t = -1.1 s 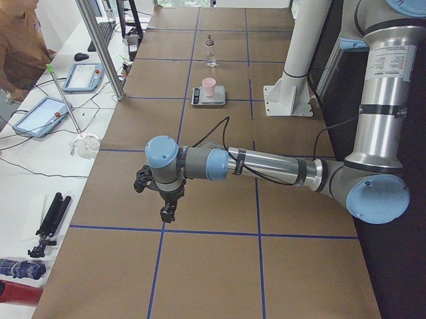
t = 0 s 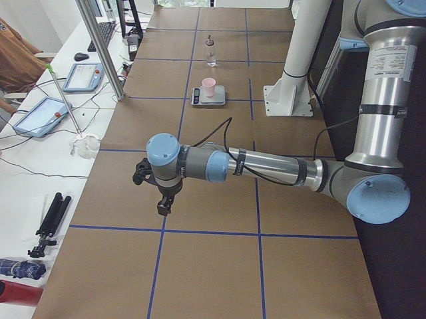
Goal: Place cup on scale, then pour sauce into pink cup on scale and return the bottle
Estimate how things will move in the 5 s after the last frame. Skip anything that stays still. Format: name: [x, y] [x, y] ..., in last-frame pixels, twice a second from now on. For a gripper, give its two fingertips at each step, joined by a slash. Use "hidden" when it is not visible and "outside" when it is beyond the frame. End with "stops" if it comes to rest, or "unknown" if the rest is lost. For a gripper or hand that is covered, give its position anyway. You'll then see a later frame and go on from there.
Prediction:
robot's left gripper: [168, 211]/[179, 189] [167, 206]/[178, 185] [173, 215]/[183, 194] [176, 220]/[186, 197] [177, 220]/[186, 198] [177, 220]/[187, 198] [183, 223]/[188, 200] stops

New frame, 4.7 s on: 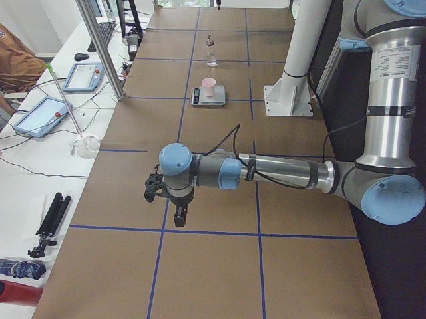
robot's left gripper: [182, 222]/[187, 199] [181, 220]/[185, 197] [178, 220]/[183, 197] [176, 219]/[182, 197] [177, 221]/[183, 198] [186, 230]/[190, 206] stops

